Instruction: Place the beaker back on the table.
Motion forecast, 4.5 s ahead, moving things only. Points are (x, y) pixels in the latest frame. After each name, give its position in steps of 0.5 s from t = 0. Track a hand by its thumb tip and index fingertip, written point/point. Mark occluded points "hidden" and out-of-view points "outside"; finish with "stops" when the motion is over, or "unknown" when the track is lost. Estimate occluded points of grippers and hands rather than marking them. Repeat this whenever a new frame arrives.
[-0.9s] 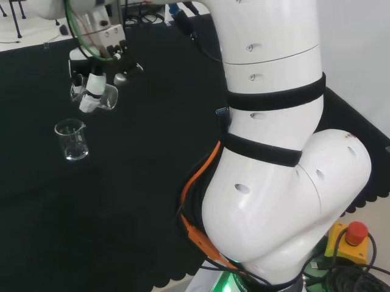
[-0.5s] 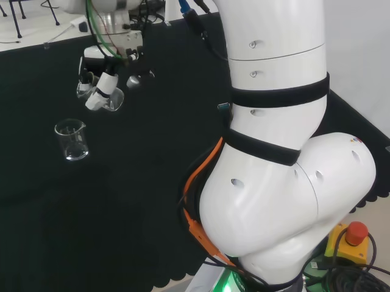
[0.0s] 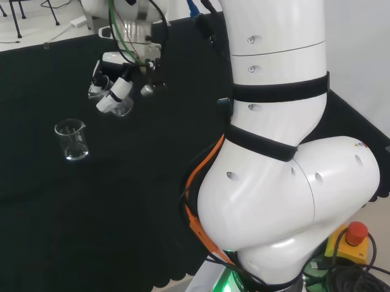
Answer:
clear glass beaker: (112, 97) (115, 105) (118, 114) (121, 123) (121, 124) (119, 124) (121, 124) (123, 124) stops
white and black robot hand: (101, 108)/(94, 91) (104, 116)/(98, 99) (107, 123)/(102, 107) (110, 131)/(105, 114) (110, 133)/(105, 116) (109, 131)/(105, 115) (111, 132)/(104, 114) (112, 132)/(103, 113) (114, 130)/(101, 107) (115, 124)/(99, 96)

